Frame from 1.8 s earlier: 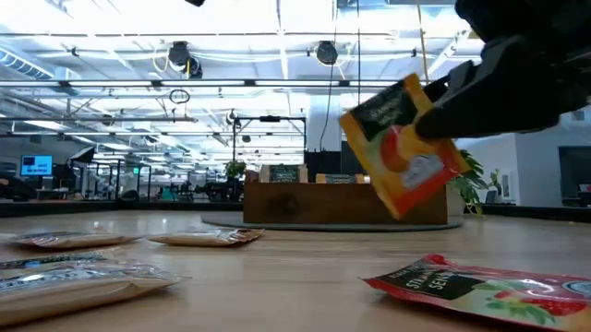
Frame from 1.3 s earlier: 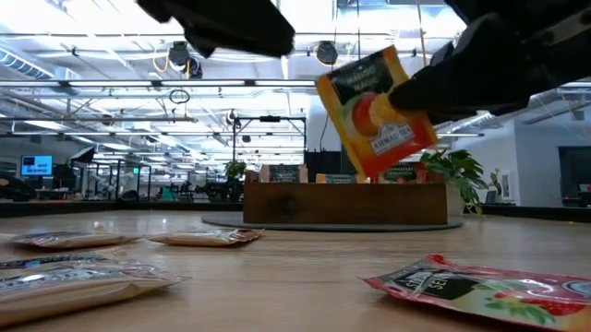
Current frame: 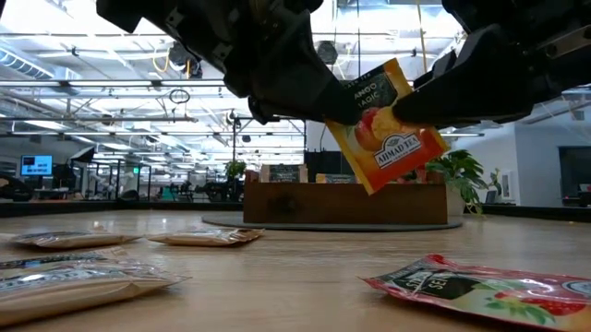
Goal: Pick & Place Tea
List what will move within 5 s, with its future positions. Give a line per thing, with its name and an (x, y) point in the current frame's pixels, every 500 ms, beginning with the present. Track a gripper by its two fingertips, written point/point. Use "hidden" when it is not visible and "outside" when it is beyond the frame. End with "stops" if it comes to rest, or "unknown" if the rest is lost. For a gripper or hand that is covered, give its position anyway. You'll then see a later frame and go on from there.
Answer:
orange mango tea packet: (381, 127) (357, 121) (333, 115) (333, 126) (350, 149) (346, 162) (340, 168) (342, 156) (341, 168) (341, 183) (340, 191)
robot's left gripper: (361, 120)/(362, 119) (335, 100)/(335, 99) (316, 89)/(316, 89) (320, 139)/(320, 139) (341, 141)/(341, 141) (341, 138)/(341, 138) (333, 156)/(333, 156) (333, 140)/(333, 140) (334, 167)/(334, 167) (337, 165)/(338, 165) (316, 122)/(322, 119)
robot's right gripper: (388, 115)/(388, 115) (403, 155)/(400, 156) (430, 165)/(429, 165) (453, 164)/(452, 164) (433, 172)/(432, 172) (434, 172)/(433, 172) (433, 171)/(432, 171) (441, 170)/(440, 171) (441, 171)/(440, 172) (442, 175)/(441, 175) (443, 177)/(442, 177)

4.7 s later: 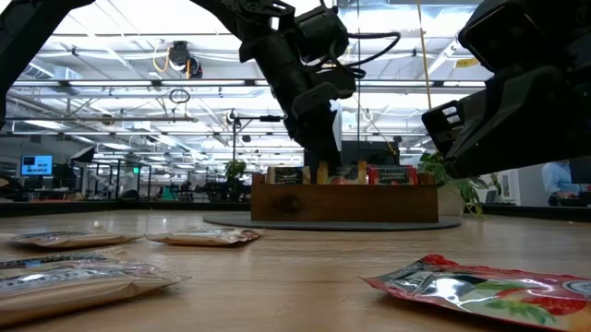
tan vanilla tea packet: (205, 237) (205, 237) (205, 237) (205, 237) (205, 237) (194, 235) (185, 233) (177, 229) (172, 227) (171, 228) (197, 187)
robot's left gripper: (335, 166)/(338, 166) (271, 97)/(273, 91) (171, 172)/(161, 172) (167, 203)/(156, 210) (179, 205)/(170, 210) (186, 202)/(178, 206) (194, 205)/(190, 207) (184, 222)/(182, 215) (191, 219)/(184, 201) (186, 236)/(181, 228) (188, 230)/(187, 229)
robot's right gripper: (442, 176)/(442, 176) (447, 185)/(446, 185) (433, 119)/(432, 119) (232, 192)/(232, 192) (203, 264)/(203, 264) (199, 205)/(199, 205) (210, 282)/(210, 282) outside outside outside (246, 317)/(246, 316)

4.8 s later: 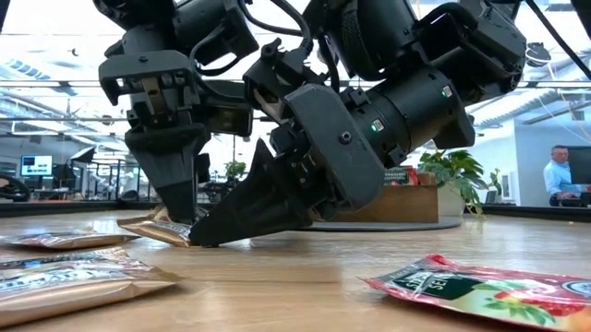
tan vanilla tea packet: (170, 229) (239, 125) (304, 40) (353, 26) (363, 34) (366, 67) (374, 57) (372, 44) (369, 44) (339, 77) (306, 104)
robot's left gripper: (187, 231)/(185, 229) (209, 200)/(209, 200) outside outside (363, 16)/(364, 16) (355, 26)/(356, 24) (337, 17)/outside (353, 32)/(362, 7) (359, 16)/(359, 15) (324, 63)/(324, 63) (303, 65)/(303, 65)
robot's right gripper: outside (261, 215)/(258, 211) outside/(416, 11) outside/(382, 21) (369, 30)/(355, 56) (361, 45)/(360, 45) (370, 54)/(370, 54) (371, 39)/(371, 39) (368, 41)/(368, 41) (372, 75)/(365, 83) (376, 97)/(372, 106)

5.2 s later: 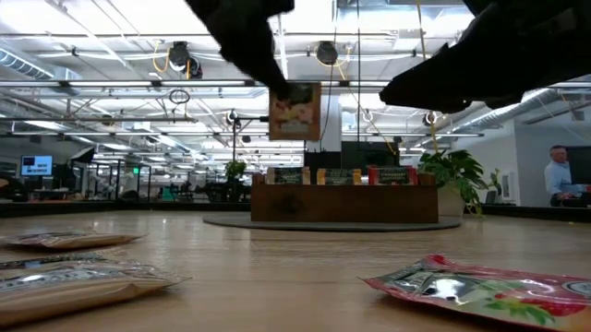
tan vanilla tea packet: (295, 111) (289, 146) (286, 176) (286, 187) (287, 192) (287, 194) hidden hidden hidden hidden (287, 194)
red strawberry tea packet: (494, 291) (494, 291) (494, 291) (494, 291) (494, 291) (494, 291) (494, 291) (494, 291) (480, 287) (416, 266) (392, 252)
robot's left gripper: (291, 93)/(291, 93) (282, 142)/(282, 142) (282, 161)/(282, 161) (281, 173)/(281, 173) (279, 170)/(279, 172) (277, 90)/(274, 81) (273, 57)/(272, 56) (364, 238)/(364, 237) (349, 265)/(349, 265) (364, 250)/(364, 249) (327, 189)/(334, 184)
robot's right gripper: (384, 92)/(378, 100) (380, 131)/(380, 131) (381, 131)/(381, 131) (381, 126)/(381, 126) (381, 125)/(381, 125) (407, 145)/(407, 145) (524, 118)/(523, 118) outside outside (436, 325)/(436, 325) (428, 330)/(428, 330)

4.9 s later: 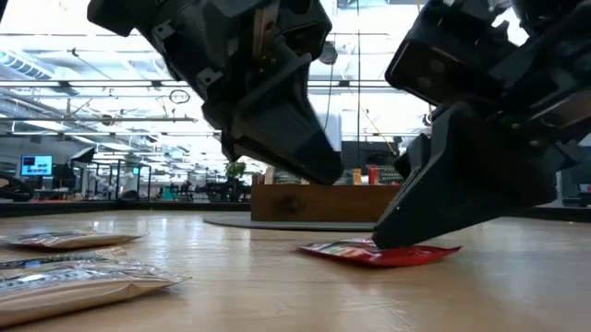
red strawberry tea packet: (379, 253) (443, 250) (454, 251) (454, 249) (450, 247) (425, 241) (401, 241) (390, 215) (381, 182) (358, 110) (368, 106)
robot's left gripper: (335, 183)/(340, 179) (311, 204)/(325, 200) (313, 206)/(331, 197) (330, 192)/(347, 182) (334, 183)/(350, 177) (336, 189)/(355, 179) (342, 255)/(356, 247) (355, 251)/(357, 247) (356, 179)/(357, 179) (331, 92)/(331, 92) (342, 91)/(342, 91)
robot's right gripper: (425, 329)/(425, 329) (435, 249)/(435, 249) (423, 213)/(423, 213) (479, 270)/(479, 270) (479, 278)/(479, 278) (469, 307)/(469, 307) outside outside (476, 255)/(472, 255) outside/(399, 23) (369, 41)/(354, 76)

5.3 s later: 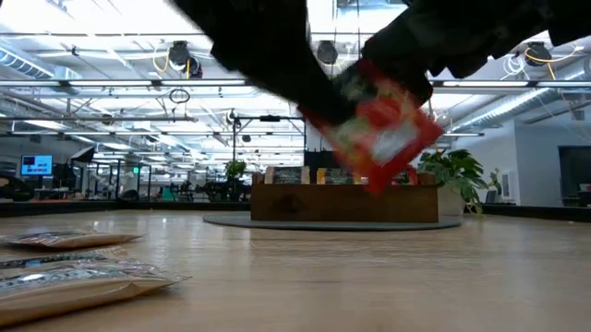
red strawberry tea packet: (370, 125) (377, 128) (384, 116) (405, 94) (416, 99) (407, 133) (398, 167) (394, 186) (393, 192) stops
robot's left gripper: (349, 115)/(349, 115) (357, 119)/(357, 119) (339, 102)/(342, 97) (273, 24)/(257, 4) outside (252, 3)/outside (250, 2)/outside (247, 0)/outside outside (60, 136)/(53, 132) outside
robot's right gripper: (355, 52)/(343, 85) (356, 85)/(354, 90) (368, 77)/(368, 78) (416, 40)/(416, 40) (420, 92)/(420, 92) (395, 138)/(395, 138) (392, 163)/(392, 163) (398, 170)/(398, 170) (398, 141)/(403, 143) (373, 109)/(367, 112) (360, 105)/(359, 105)

